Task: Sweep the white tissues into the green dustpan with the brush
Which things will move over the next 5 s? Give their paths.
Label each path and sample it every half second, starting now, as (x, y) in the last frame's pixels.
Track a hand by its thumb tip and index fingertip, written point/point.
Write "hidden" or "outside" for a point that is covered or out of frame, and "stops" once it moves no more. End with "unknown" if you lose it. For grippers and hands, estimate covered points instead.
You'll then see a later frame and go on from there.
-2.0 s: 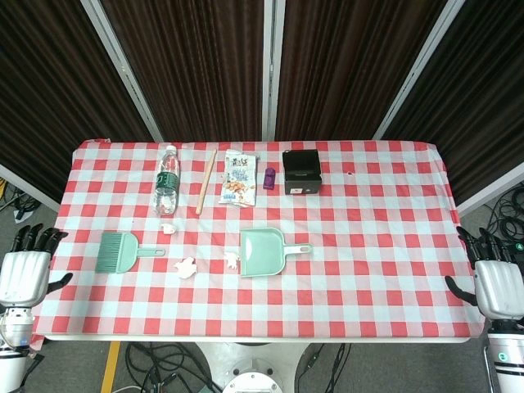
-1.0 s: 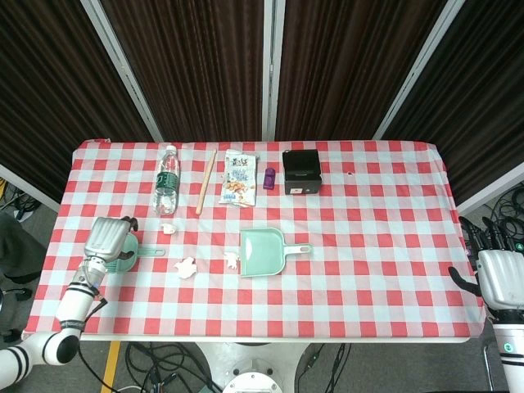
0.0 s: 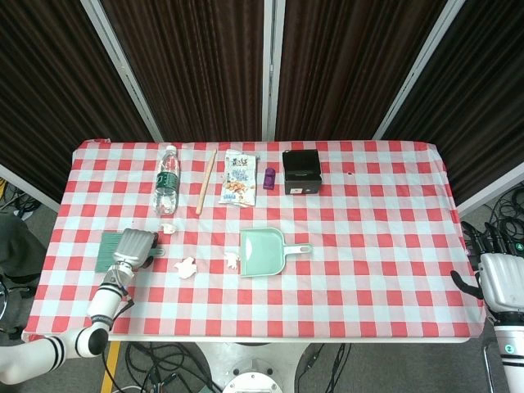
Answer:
green hand brush: (124, 252) (134, 249) (136, 248) (134, 249) (133, 250) (133, 250) (133, 250) (133, 243) (156, 242) (184, 245) (205, 247)
large crumpled white tissue: (186, 268) (186, 268) (186, 268) (186, 268) (186, 268) (186, 268) (186, 268) (186, 268) (186, 268) (188, 269) (196, 277)
left robot hand: (151, 259)/(156, 244) (159, 251)/(161, 237) (160, 246)/(160, 233) (157, 247)/(157, 235) (157, 248)/(157, 236) (158, 249)/(159, 237) (158, 249)/(158, 237) (156, 240)/(156, 228) (178, 237)/(178, 225) (206, 242)/(206, 229) (223, 242)/(223, 230)
right robot hand: (452, 272)/(462, 222) (426, 269)/(424, 228) (364, 259)/(355, 228) (315, 253)/(305, 232) (300, 253)/(292, 239) (299, 255)/(291, 240) (294, 252)/(287, 240) (292, 245)/(287, 233) (294, 246)/(288, 234) (294, 247)/(288, 234) (289, 249)/(283, 236)

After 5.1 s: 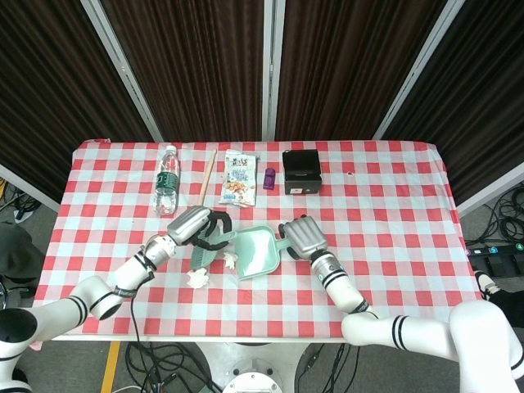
green hand brush: (209, 248) (186, 257) (203, 260) (225, 253) (210, 246) (222, 247) (239, 248) (240, 245) (226, 247) (232, 255) (245, 247)
small crumpled white tissue: hidden (219, 235) (219, 235) hidden hidden hidden hidden hidden (239, 248) hidden hidden
large crumpled white tissue: (197, 278) (198, 278) (201, 278) (223, 269) (225, 267) (231, 267) (241, 266) (249, 266) (244, 271) (243, 273) (253, 270)
left robot hand: (227, 242)/(227, 230) (206, 250)/(204, 237) (221, 251)/(218, 238) (241, 240)/(237, 228) (227, 233)/(224, 221) (239, 232)/(236, 221) (254, 231)/(250, 221) (252, 225)/(249, 216) (238, 228)/(233, 219) (246, 236)/(242, 226) (260, 229)/(254, 219)
right robot hand: (288, 249)/(282, 236) (289, 242)/(282, 230) (291, 242)/(284, 231) (293, 241)/(286, 230) (291, 242)/(284, 231) (286, 241)/(280, 229) (284, 240)/(278, 228) (282, 240)/(276, 229) (278, 244)/(274, 232) stops

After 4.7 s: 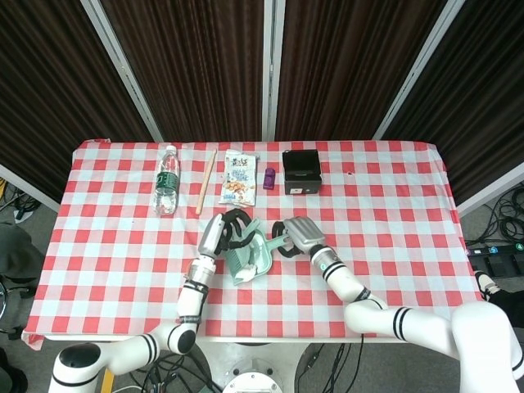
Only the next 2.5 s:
green hand brush: (240, 251) (248, 244) (250, 242) (215, 235) (187, 237) (178, 241)
large crumpled white tissue: (246, 272) (257, 269) stops
left robot hand: (254, 233)/(249, 223) (264, 226)/(258, 217) (264, 227)/(258, 218) (232, 221)/(228, 210) (194, 230)/(196, 218) (134, 239)/(136, 216)
right robot hand: (278, 247)/(274, 236) (279, 247)/(275, 236) (287, 245)/(275, 214) (324, 235)/(313, 202) (360, 238)/(352, 203) (407, 247)/(402, 210)

